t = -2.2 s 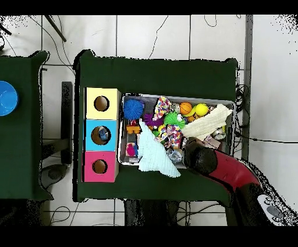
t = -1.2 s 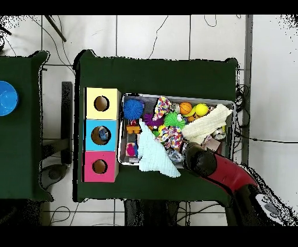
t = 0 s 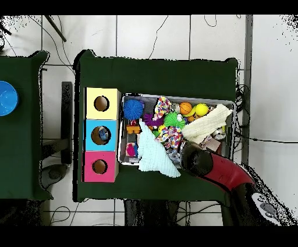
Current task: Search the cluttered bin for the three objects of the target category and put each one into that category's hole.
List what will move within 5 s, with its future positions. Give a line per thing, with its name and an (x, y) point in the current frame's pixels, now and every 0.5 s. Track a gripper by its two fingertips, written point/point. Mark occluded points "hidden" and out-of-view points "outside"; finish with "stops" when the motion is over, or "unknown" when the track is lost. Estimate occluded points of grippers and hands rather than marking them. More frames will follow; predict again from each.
gripper: (188, 145)/(188, 145) (186, 141)/(195, 143) (199, 138)/(207, 141) (202, 142)/(209, 145) (200, 139)/(206, 142) (189, 135)/(195, 137) (185, 133)/(192, 135) (185, 133)/(192, 135) (186, 133)/(192, 135) (186, 135)/(193, 136) (187, 136)/(194, 137)

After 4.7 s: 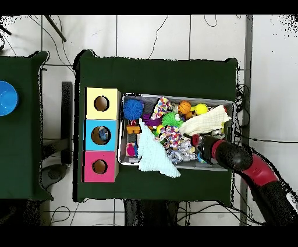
cream cloth: (206, 121) (206, 122) (205, 124) (205, 124) (205, 124) (205, 125) (205, 124) (205, 124) (204, 123) (204, 123) (198, 123)
polka-dot cloth: (170, 136) (170, 136) (170, 136) (170, 137) (170, 137) (170, 137) (170, 136) (169, 135) (169, 134) (169, 134) (161, 131)
gripper: (186, 135)/(193, 136) (188, 137)/(194, 138) (191, 140)/(198, 141) (195, 143)/(201, 145) (194, 144)/(200, 145) (191, 145)/(198, 146) (185, 142)/(192, 143) (176, 141)/(183, 141) (175, 140)/(182, 141) (177, 139)/(177, 139) (169, 135)/(169, 135)

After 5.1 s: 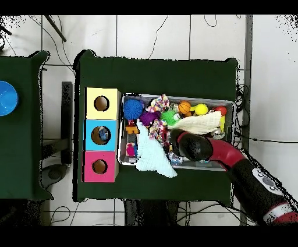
cream cloth: (197, 123) (189, 119) (189, 117) (188, 115) (190, 112) (193, 105) (192, 102) (195, 105) (197, 107) stops
green spiky ball: (169, 117) (173, 110) (172, 107) (172, 107) (175, 106) (177, 106) stops
polka-dot cloth: (159, 130) (150, 123) (151, 122) (151, 122) (156, 123) (158, 122) stops
polka-dot cloth: (159, 104) (153, 97) (152, 98) (153, 100) (156, 102) stops
polka-dot cloth: hidden hidden hidden hidden hidden hidden (211, 119) (211, 128) (209, 133) stops
small orange basketball: (184, 107) (191, 107) (191, 107) (192, 107) (192, 107) hidden hidden hidden hidden hidden hidden
purple spiky ball: (149, 117) (143, 113) (142, 114) (142, 114) (144, 115) stops
gripper: (164, 130)/(164, 130) (160, 122)/(160, 122) (161, 121)/(161, 121) (164, 121)/(164, 121) (176, 119)/(176, 119) (199, 120)/(199, 120) (210, 128)/(210, 128) (205, 133)/(205, 133) (198, 141)/(200, 141) (196, 139)/(205, 140) (203, 130)/(213, 132)

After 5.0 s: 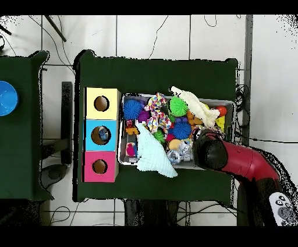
gripper: (203, 130)/(213, 132) (197, 134)/(206, 136) (183, 141)/(192, 143) (177, 146)/(186, 148) (173, 147)/(182, 148) (173, 146)/(182, 147) (174, 146)/(182, 148) (174, 146)/(182, 147) (175, 143)/(184, 145) (175, 141)/(184, 143) (173, 142)/(182, 143)

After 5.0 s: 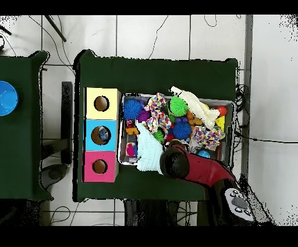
gripper: (173, 142)/(182, 144) (172, 144)/(180, 146) (170, 147)/(179, 149) (171, 151)/(179, 152) (174, 149)/(183, 151) (177, 134)/(186, 136) (184, 131)/(193, 135) (185, 133)/(194, 136) (182, 133)/(190, 136) (181, 138)/(190, 142) (178, 146)/(186, 150)

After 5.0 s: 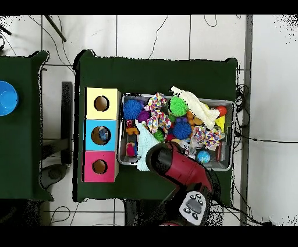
gripper: (178, 146)/(187, 149) (172, 149)/(180, 153) (168, 146)/(176, 150) (168, 144)/(175, 149) (166, 144)/(174, 148) (164, 146)/(172, 151) (165, 151)/(173, 155) (168, 152)/(176, 156) (167, 155)/(175, 159) (167, 157)/(175, 161) (169, 158)/(177, 162)

